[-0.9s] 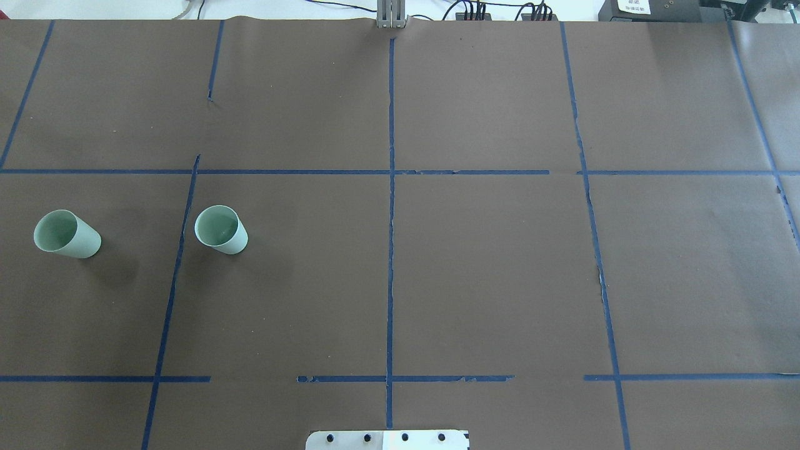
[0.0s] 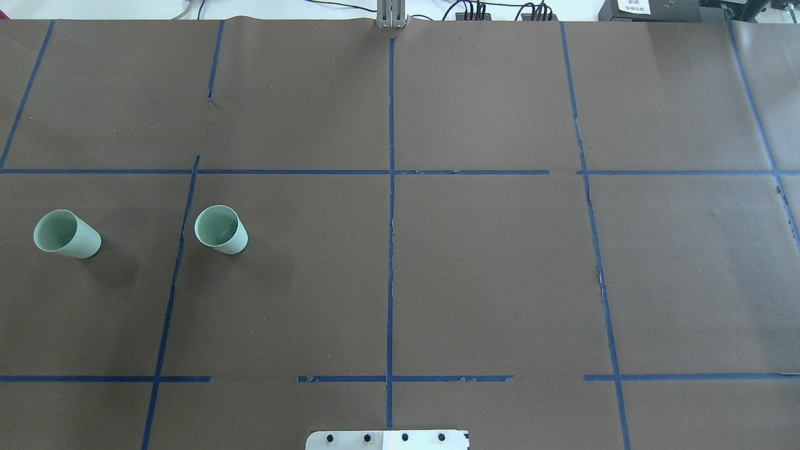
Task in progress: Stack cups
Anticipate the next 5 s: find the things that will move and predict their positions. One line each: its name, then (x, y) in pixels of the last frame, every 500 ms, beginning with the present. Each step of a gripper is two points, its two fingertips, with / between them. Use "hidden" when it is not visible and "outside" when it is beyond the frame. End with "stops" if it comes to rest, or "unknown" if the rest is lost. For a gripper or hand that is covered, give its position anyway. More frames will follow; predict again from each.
light green cup: (68, 234) (68, 234) (68, 234) (68, 234) (68, 234) (72, 229) (102, 194) (149, 180) (185, 196) (200, 210) (202, 213)
robot's left gripper: outside outside outside/(8, 197) outside/(45, 216) (18, 242)/(62, 232) (43, 241)/(57, 237) (71, 212)/(72, 211) (130, 184)/(131, 183) (171, 213)/(172, 212) (180, 223)/(181, 222) (183, 226)/(184, 225)

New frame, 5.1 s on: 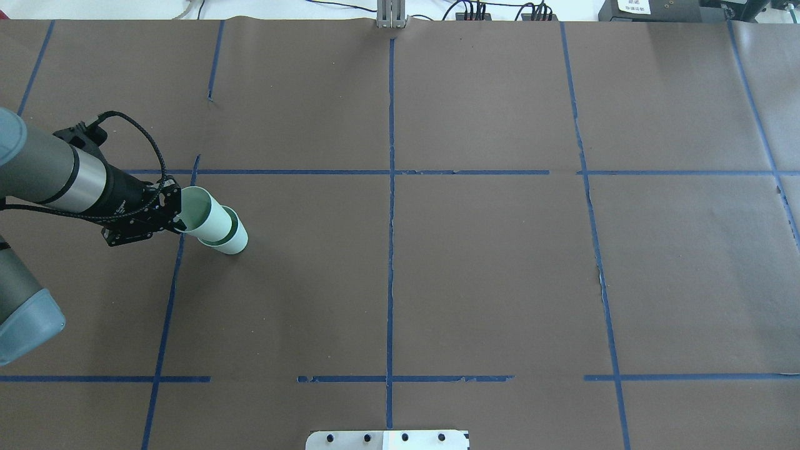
light green cup: (202, 214) (208, 218) (215, 223) stops
robot's left gripper: (183, 226)/(184, 225) (174, 234)/(193, 218) (132, 214)/(175, 181) outside/(28, 174) outside outside outside outside outside outside outside

